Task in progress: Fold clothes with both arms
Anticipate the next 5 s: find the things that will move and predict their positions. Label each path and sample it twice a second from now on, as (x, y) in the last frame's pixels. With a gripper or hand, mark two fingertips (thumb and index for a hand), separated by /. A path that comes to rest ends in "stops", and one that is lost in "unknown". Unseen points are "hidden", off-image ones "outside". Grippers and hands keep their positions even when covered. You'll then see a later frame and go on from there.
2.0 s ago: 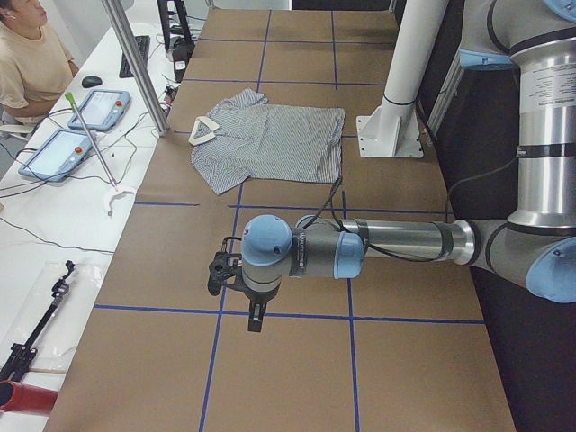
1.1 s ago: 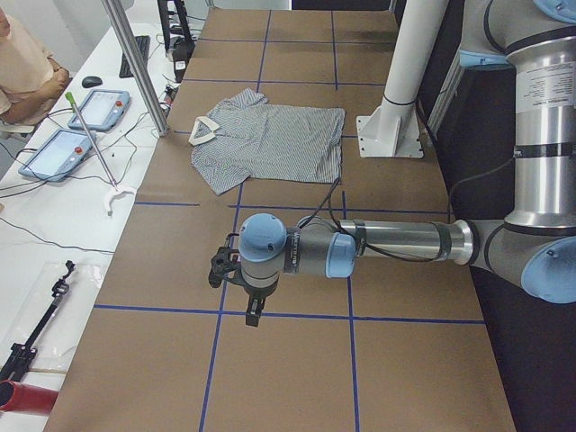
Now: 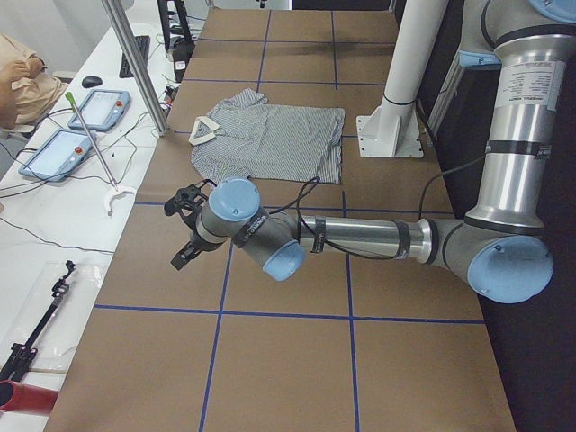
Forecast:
robot's left gripper: (182, 263)/(208, 241) (177, 253)/(202, 230) (178, 247)/(203, 226) (178, 246)/(204, 225) (179, 246)/(204, 225) (179, 246)/(204, 225) (179, 246)/(205, 225) (179, 246)/(205, 225) (180, 247)/(205, 226) (181, 248)/(206, 226) (198, 237)/(220, 217)
robot's right gripper: (263, 10)/(259, 3) (244, 41)/(243, 34) (237, 74)/(239, 70) (243, 90)/(244, 84) (245, 93)/(247, 88) (247, 94)/(248, 89) (246, 92)/(246, 92) (238, 97)/(238, 97) (233, 112)/(234, 111) (232, 116)/(235, 111) (230, 100)/(234, 88)

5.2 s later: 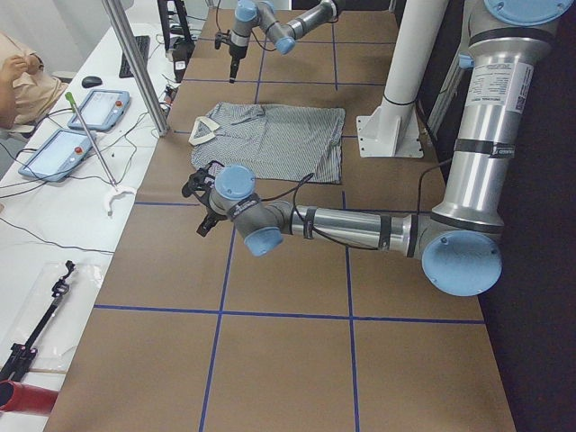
robot's left gripper: (204, 230)/(223, 209) (212, 205)/(219, 190) (214, 197)/(218, 184) (214, 199)/(217, 188) (216, 198)/(219, 188) (218, 193)/(219, 190) (218, 183)/(218, 183) (219, 155)/(219, 155) (228, 145)/(229, 145) (230, 145)/(233, 136) (240, 144)/(246, 129)
robot's right gripper: (231, 86)/(234, 75) (241, 44)/(239, 36) (252, 21)/(248, 14) (253, 20)/(249, 13) (253, 20)/(249, 13) (253, 20)/(249, 13) (253, 20)/(249, 13) (253, 20)/(249, 13) (253, 20)/(249, 13) (252, 19)/(249, 13) (260, 30)/(260, 24)

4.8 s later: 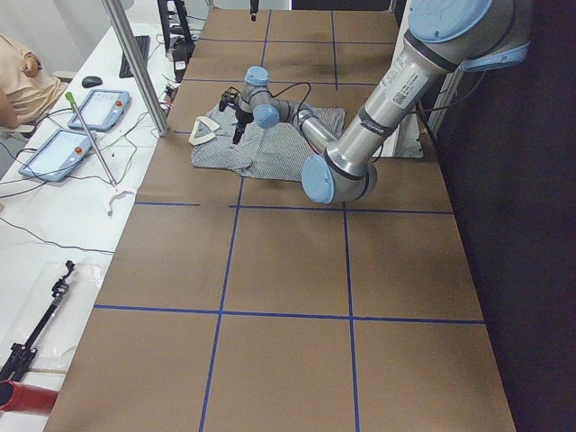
robot's left gripper: (235, 144)/(240, 129) (247, 144)/(254, 128) (276, 151)/(282, 132) (308, 165)/(309, 151) (326, 178)/(326, 166) (331, 182)/(331, 172) (331, 185)/(331, 176) (334, 185)/(334, 176) (335, 180)/(335, 179) (335, 177)/(335, 177) (335, 175)/(335, 175)
robot's right gripper: (253, 22)/(252, 17) (274, 44)/(276, 38) (304, 71)/(307, 64) (324, 86)/(327, 80) (328, 89)/(331, 83) (328, 89)/(331, 83) (328, 89)/(331, 83) (328, 90)/(331, 83) (329, 91)/(332, 85) (333, 102)/(336, 97) (337, 111)/(341, 105)

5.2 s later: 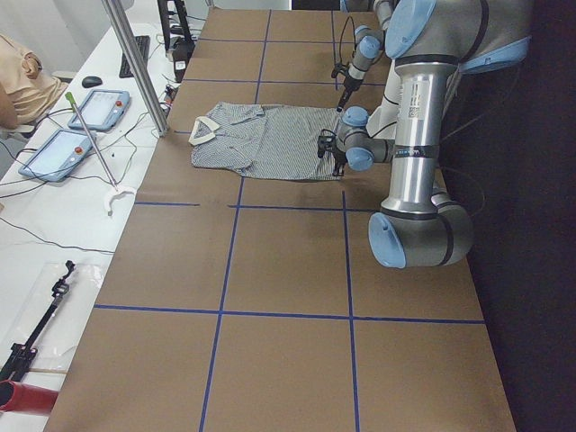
person's hand: outside (22, 73)/(26, 80) (22, 72)/(27, 78) (23, 70)/(29, 76) (25, 69)/(32, 73) (27, 67)/(35, 69) (27, 67)/(35, 68) (26, 67)/(34, 70) (25, 68)/(32, 72) stops
robot's left gripper: (335, 175)/(335, 175) (335, 175)/(335, 175) (335, 174)/(335, 174) (337, 166)/(337, 166) (351, 134)/(351, 134) (345, 112)/(345, 111) (296, 122)/(296, 122) (255, 137)/(255, 137) (238, 155)/(238, 155) (232, 168)/(232, 168) (231, 166)/(231, 166)
robot's right gripper: (338, 112)/(341, 106) (338, 113)/(340, 109) (338, 112)/(339, 111) (335, 105)/(335, 105) (341, 73)/(341, 73) (344, 55)/(344, 54) (305, 64)/(305, 64) (271, 77)/(271, 77) (253, 94)/(253, 94) (246, 96)/(246, 96) (241, 92)/(241, 92)

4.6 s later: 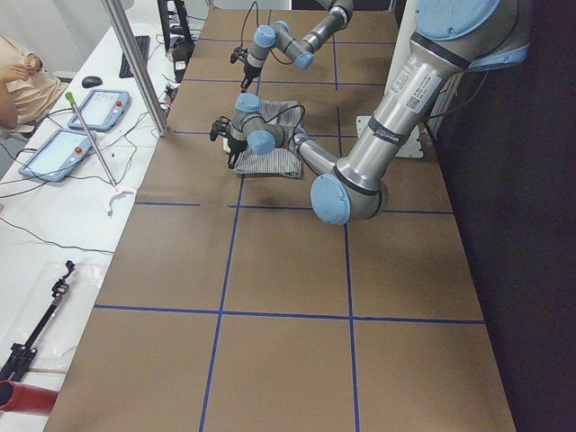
person's hand: (23, 68)/(30, 74) (23, 68)/(30, 73) (23, 67)/(30, 72) (23, 67)/(30, 72) (24, 67)/(30, 72) (24, 66)/(31, 70) (25, 66)/(32, 69) (25, 65)/(32, 68) (24, 65)/(32, 68) (26, 64)/(34, 65) (27, 63)/(36, 63)
robot's left gripper: (231, 168)/(232, 168) (231, 164)/(232, 163) (234, 156)/(234, 156) (235, 154)/(235, 154) (233, 155)/(233, 155) (234, 159)/(234, 159) (240, 161)/(240, 160) (241, 166)/(241, 166) (239, 165)/(245, 153) (266, 169)/(272, 152) (289, 173)/(290, 165)
robot's right gripper: (244, 94)/(244, 94) (241, 91)/(241, 91) (243, 86)/(243, 86) (247, 78)/(247, 78) (245, 78)/(245, 78) (243, 85)/(244, 85) (243, 94)/(243, 94) (243, 96)/(244, 94) (242, 88)/(246, 79) (246, 78)/(249, 69) (246, 77)/(249, 68)

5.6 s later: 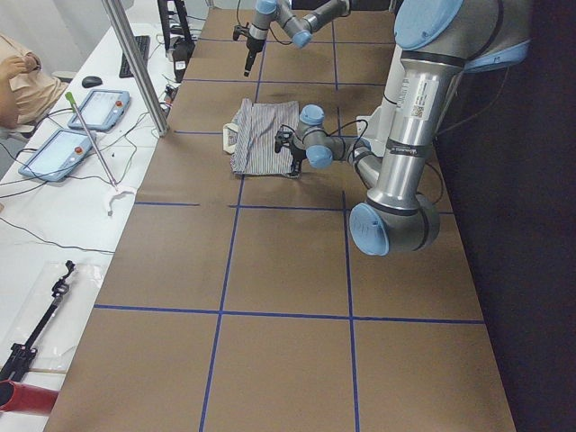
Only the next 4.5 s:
striped polo shirt: (265, 139) (265, 139) (263, 141) (255, 147) (248, 152) (243, 156) (238, 160) stops
person's hand: (27, 62)/(36, 62) (27, 62)/(36, 62) (26, 62)/(35, 63) (24, 63)/(32, 64) (22, 63)/(29, 65) (22, 62)/(29, 64) (21, 61)/(28, 63) (20, 62)/(27, 64) stops
robot's left gripper: (292, 175)/(293, 167) (296, 175)/(297, 169) (291, 179)/(291, 178) (249, 188)/(249, 188) (205, 187)/(205, 187) (186, 192)/(188, 190) (171, 194)/(185, 182) stops
robot's right gripper: (246, 77)/(249, 68) (246, 77)/(249, 68) (246, 77)/(249, 68) (246, 78)/(249, 69) (246, 78)/(250, 69) (246, 79)/(250, 70) (235, 95)/(242, 88) (223, 117)/(230, 114) (225, 125)/(232, 122) (229, 128)/(235, 124)

